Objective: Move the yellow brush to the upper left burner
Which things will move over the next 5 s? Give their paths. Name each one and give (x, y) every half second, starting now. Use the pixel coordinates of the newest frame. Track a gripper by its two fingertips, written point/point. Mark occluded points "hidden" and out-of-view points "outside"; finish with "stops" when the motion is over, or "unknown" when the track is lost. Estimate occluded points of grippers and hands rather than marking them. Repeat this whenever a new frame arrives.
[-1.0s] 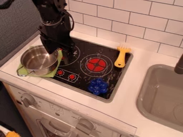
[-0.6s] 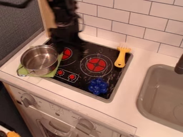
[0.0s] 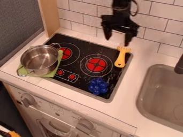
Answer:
yellow brush: (122, 56) (122, 56) (124, 56) (124, 55) (124, 55) (123, 54) (122, 54) (121, 53) (116, 51) (81, 31) (61, 31)
black robot gripper: (108, 39)/(126, 46) (114, 47)/(132, 53) (116, 51)/(131, 57) (119, 53)/(124, 55) (116, 52)/(120, 54) (114, 51)/(127, 55) (114, 51)/(130, 57) (115, 53)/(128, 58) (112, 52)/(120, 55) (77, 32)/(84, 35) (56, 33)/(63, 35)

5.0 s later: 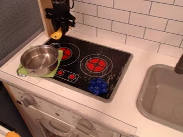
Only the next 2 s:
yellow brush: (61, 31) (60, 34) (61, 37) stops
black robot gripper: (56, 33)/(63, 35) (55, 31)/(65, 34) (54, 29)/(68, 34) stops

